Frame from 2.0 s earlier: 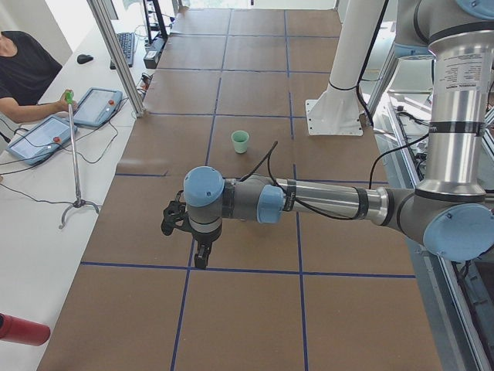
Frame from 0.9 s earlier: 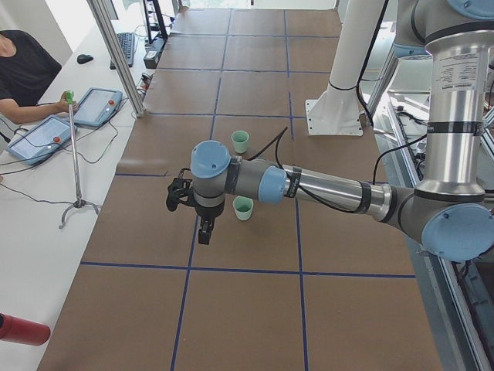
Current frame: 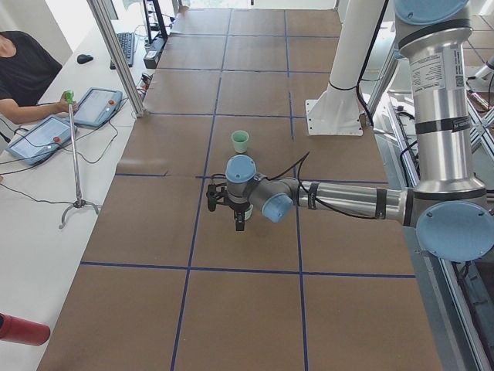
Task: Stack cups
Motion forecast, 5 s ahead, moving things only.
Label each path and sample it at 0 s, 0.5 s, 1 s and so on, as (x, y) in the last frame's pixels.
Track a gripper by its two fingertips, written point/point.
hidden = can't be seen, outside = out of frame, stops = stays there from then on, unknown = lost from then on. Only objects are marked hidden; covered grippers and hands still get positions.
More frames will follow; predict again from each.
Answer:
light green cup: (243, 209) (243, 209) (243, 209) (243, 203) (243, 186) (241, 167) (238, 146) (235, 125) (235, 124) (236, 129) (238, 134)
robot's left gripper: (238, 227)/(238, 205) (241, 224)/(241, 203) (242, 222)/(242, 203) (243, 215)/(243, 211) (244, 198)/(244, 197) (237, 169)/(237, 169) (231, 137)/(231, 136) (238, 127)/(238, 127) (238, 131)/(238, 130) stops

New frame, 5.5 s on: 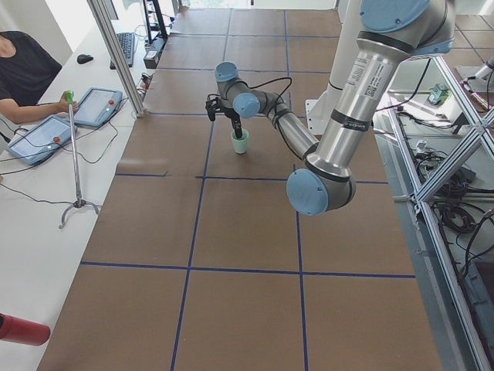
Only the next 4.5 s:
robot's left gripper: (239, 137)/(237, 127) (229, 137)/(227, 120) (207, 167)/(211, 148) (196, 219)/(205, 198) (199, 270)/(207, 243) (205, 276)/(212, 249) stops

